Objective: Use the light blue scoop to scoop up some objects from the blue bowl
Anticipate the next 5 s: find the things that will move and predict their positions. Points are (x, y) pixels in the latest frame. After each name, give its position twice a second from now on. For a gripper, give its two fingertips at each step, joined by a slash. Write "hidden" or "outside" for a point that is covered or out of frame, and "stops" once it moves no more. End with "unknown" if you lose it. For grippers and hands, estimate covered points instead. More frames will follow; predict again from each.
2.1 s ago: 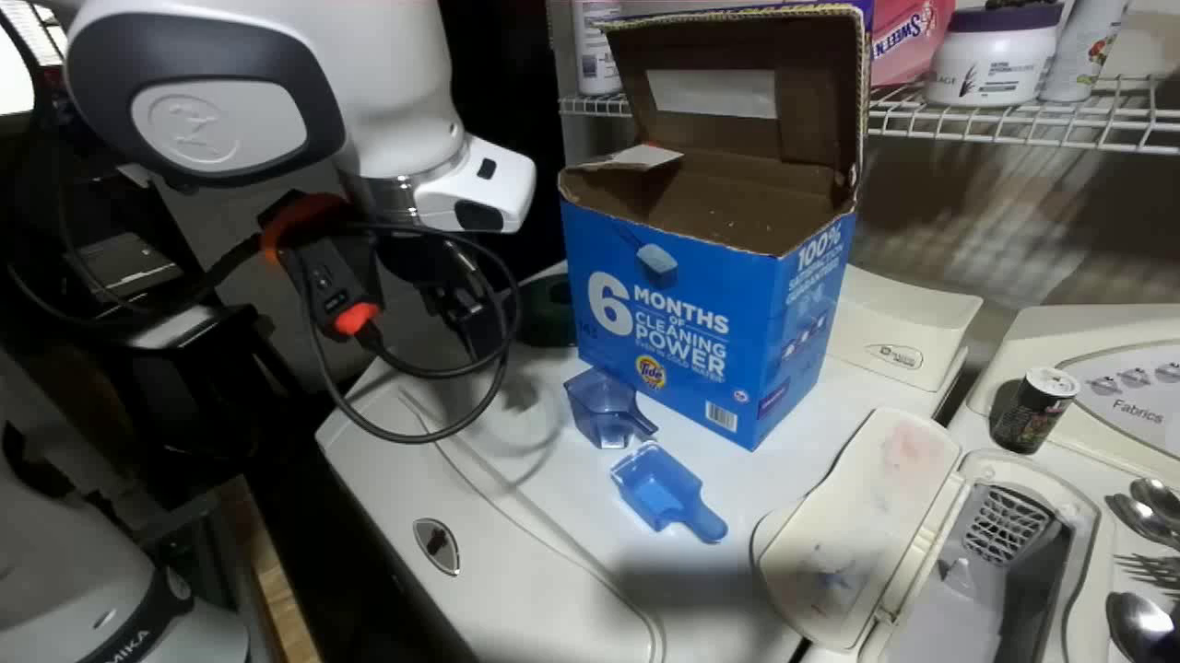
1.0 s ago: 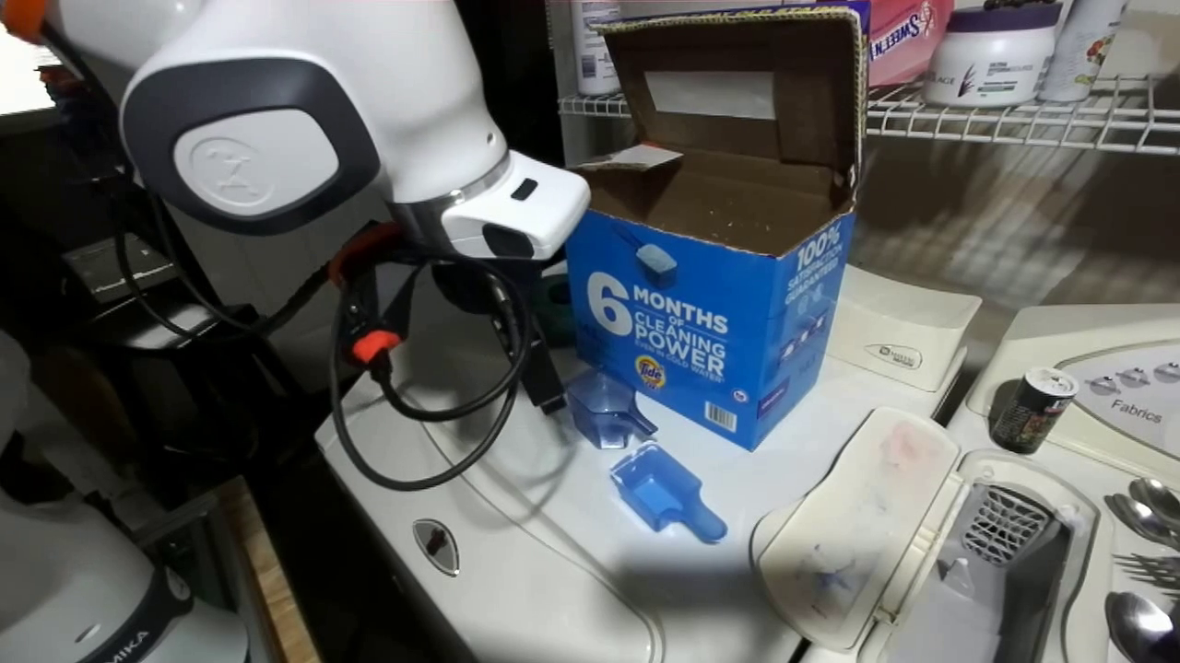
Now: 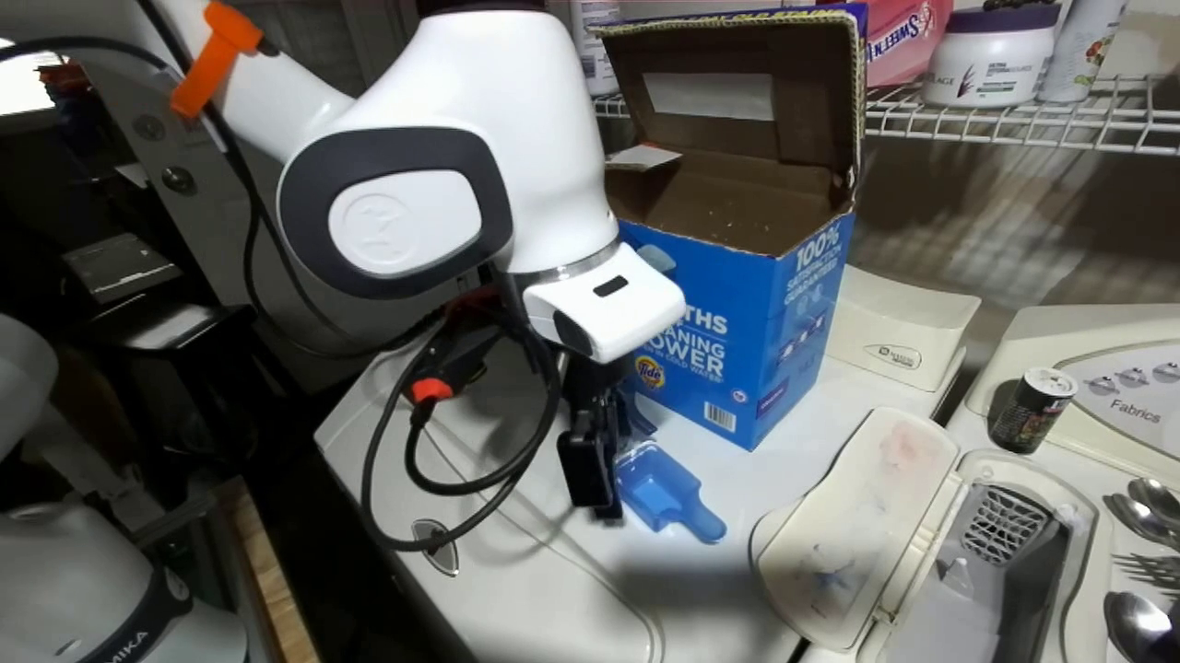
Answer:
light blue scoop: (666, 492) (666, 492) (666, 492) (666, 492) (666, 492) (666, 492) (666, 492) (666, 492) (664, 490) (669, 482) (686, 469)
gripper: (612, 512)/(622, 438) (657, 561)/(679, 476) (666, 571)/(696, 486) (659, 571)/(694, 490) (677, 574)/(711, 495) (684, 566)/(719, 492) (695, 553)/(720, 505) (682, 557)/(719, 492) (688, 546)/(711, 505) (714, 520)/(719, 510) (737, 489)/(738, 487)

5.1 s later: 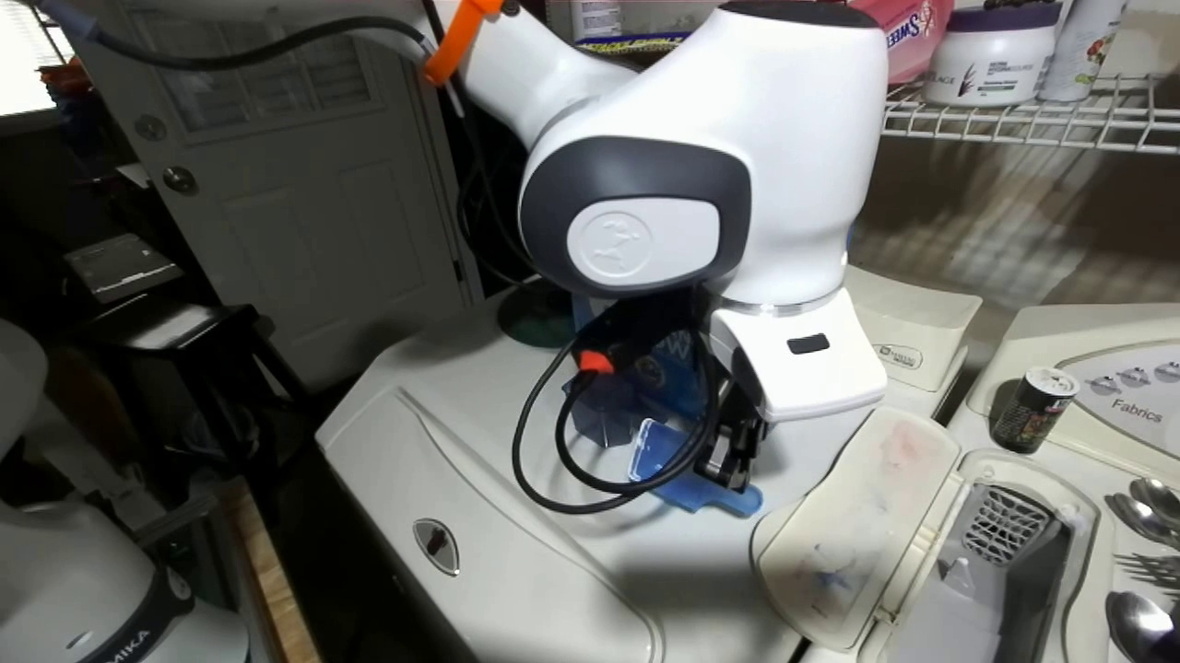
light blue scoop: (688, 468) (698, 400) (708, 333) (707, 275) (704, 218) (702, 211) (702, 247) hidden hidden hidden hidden
gripper: (735, 488)/(736, 486) (721, 444)/(722, 441) (758, 334)/(759, 332) (768, 180)/(769, 177) (747, 138)/(748, 136) (738, 215)/(738, 213) (737, 242)/(738, 240) (732, 265)/(733, 263) (728, 285)/(729, 283) (725, 296)/(726, 294) (719, 305)/(720, 303)

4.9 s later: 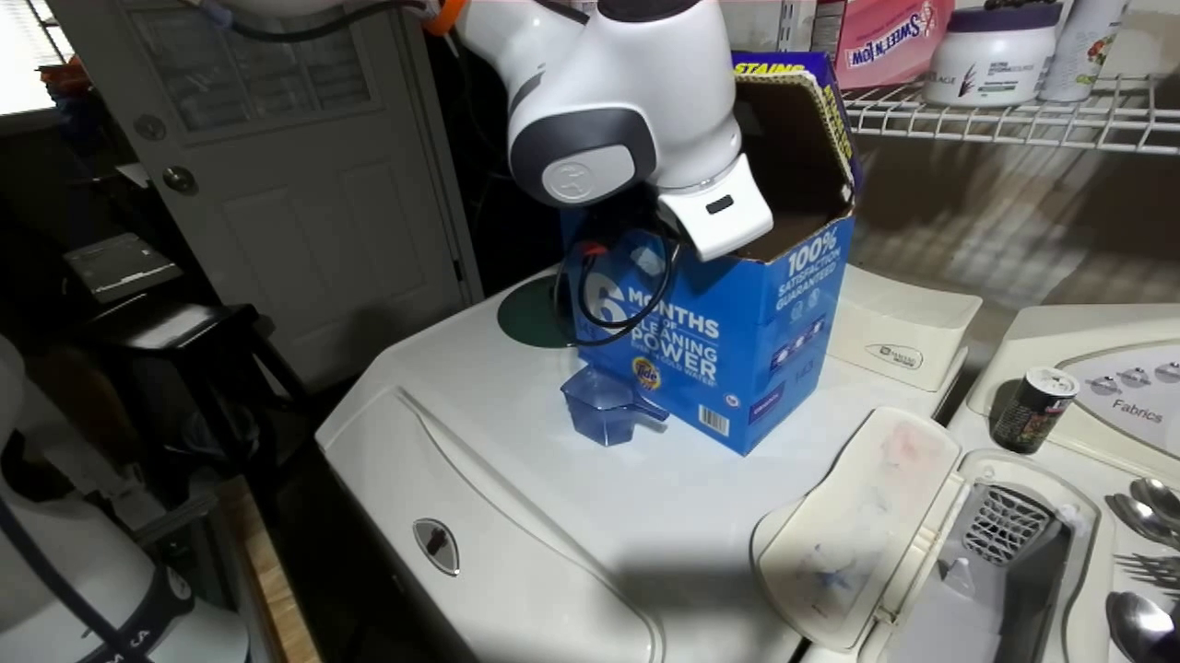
blue detergent box: (708, 258) (708, 259) (708, 260) (708, 260) (707, 259) (706, 257) (704, 256) (701, 253) (695, 249) (688, 243) (685, 240)
gripper: (721, 302)/(722, 300) (716, 306)/(717, 304) (715, 307)/(716, 305) (714, 308)/(715, 306) (712, 309)/(712, 307) (706, 312)/(707, 310) (701, 315)/(701, 313) (694, 316)/(694, 314) (687, 318)/(688, 317) (677, 323)/(678, 321) (672, 325)/(672, 323)

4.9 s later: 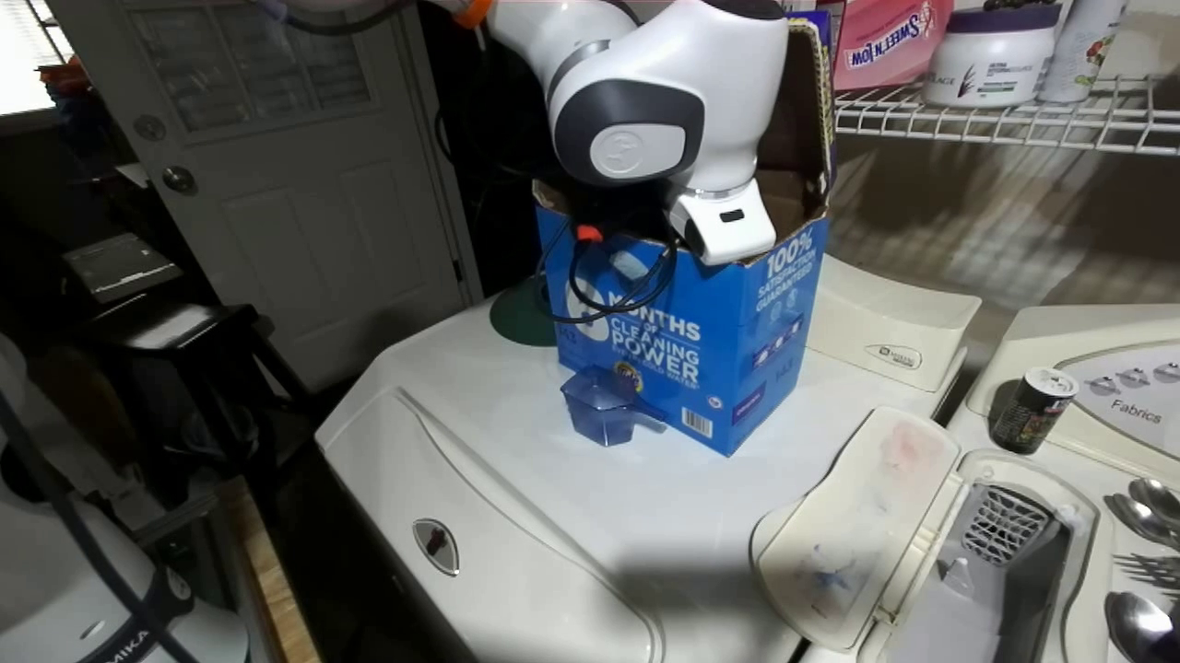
light blue scoop: hidden hidden hidden hidden hidden hidden hidden hidden (645, 223) (649, 209) (653, 199)
gripper: (673, 324)/(674, 323) (667, 324)/(668, 323) (659, 322)/(660, 320) (652, 320)/(652, 319) (643, 319)/(644, 318) (646, 320)/(647, 319) (665, 306)/(667, 304) (672, 280)/(673, 279) (675, 258)/(677, 257) (679, 246)/(681, 245) (687, 232)/(689, 232)

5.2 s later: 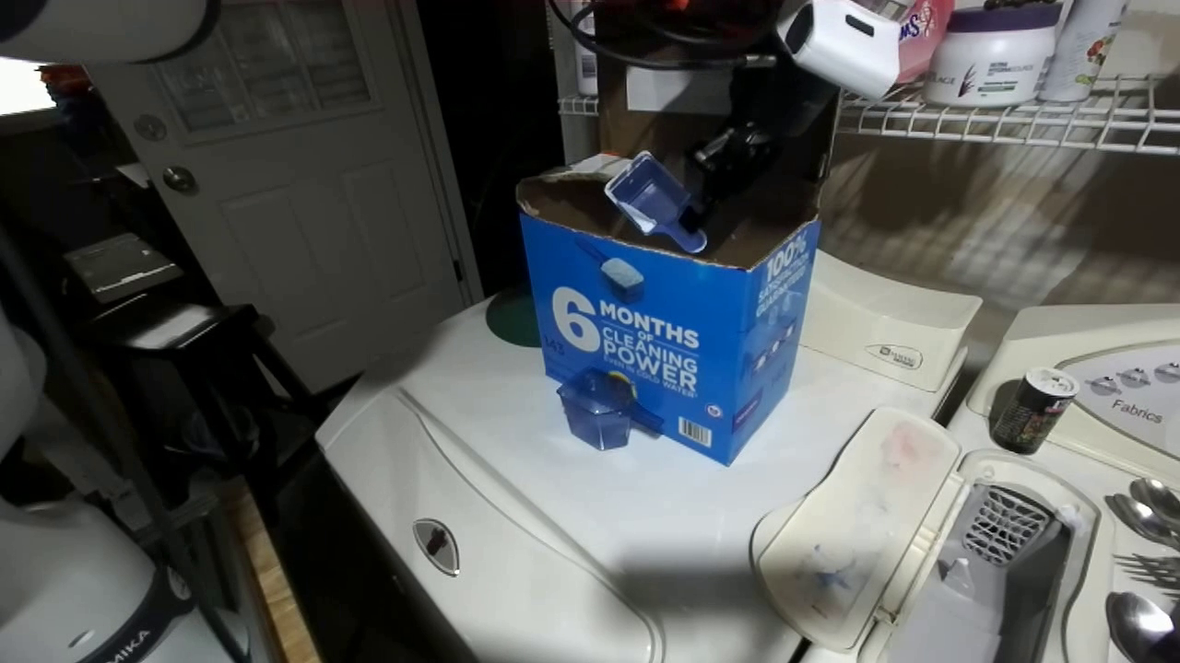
light blue scoop: (655, 199) (660, 196) (664, 182) (659, 168) (655, 153) (645, 161) (628, 176) (570, 241) (530, 340) (535, 399) (556, 440)
blue detergent box: (678, 232) (678, 232) (678, 232) (678, 232) (678, 232) (677, 239) (675, 247) (673, 259) stops
gripper: (689, 233)/(690, 232) (699, 226)/(701, 225) (708, 205)/(710, 205) (712, 149)/(714, 149) (709, 161)/(710, 162) (703, 159)/(704, 160) (695, 174)/(696, 174) (635, 249)/(637, 249) (587, 363)/(589, 363) (573, 436)/(575, 434) (594, 483)/(595, 481)

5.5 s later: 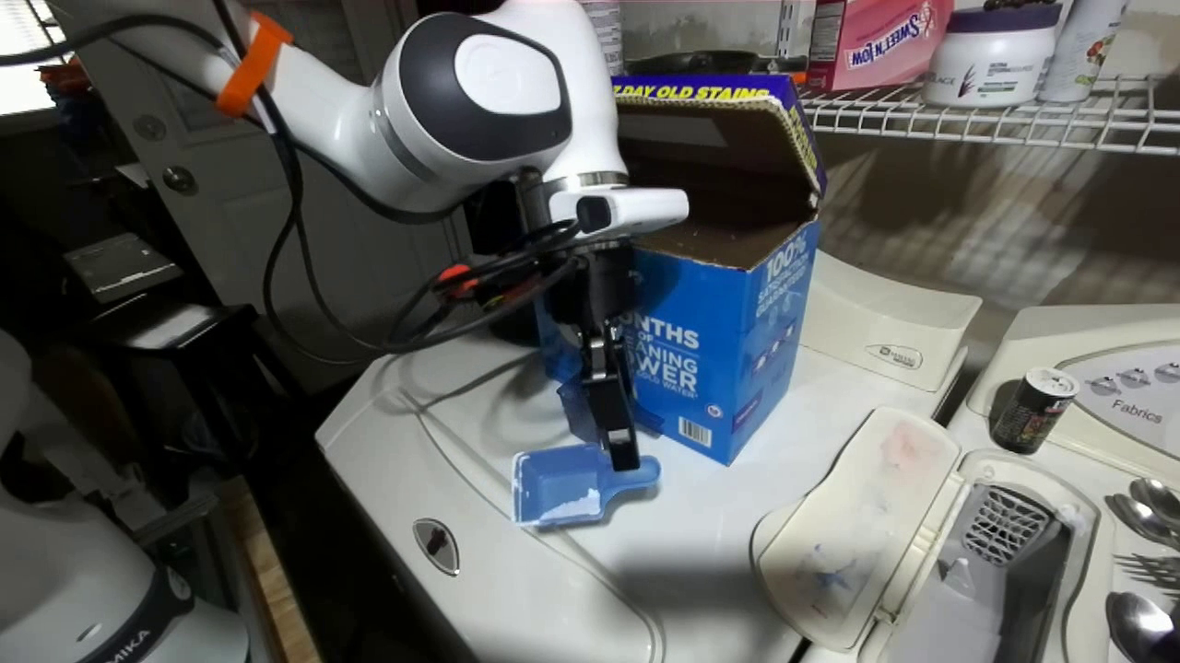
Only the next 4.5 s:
light blue scoop: (579, 484) (583, 476) (587, 481) (594, 487) (606, 497) (623, 517) (634, 534) (639, 525) (644, 518) (647, 512)
gripper: (630, 466)/(630, 465) (625, 442)/(624, 441) (628, 445)/(627, 444) (634, 450)/(633, 450) (642, 464)/(641, 463) (671, 486)/(671, 485) (677, 517)/(677, 516) (690, 515)/(690, 513) (694, 514)/(695, 513) (700, 515)/(701, 513)

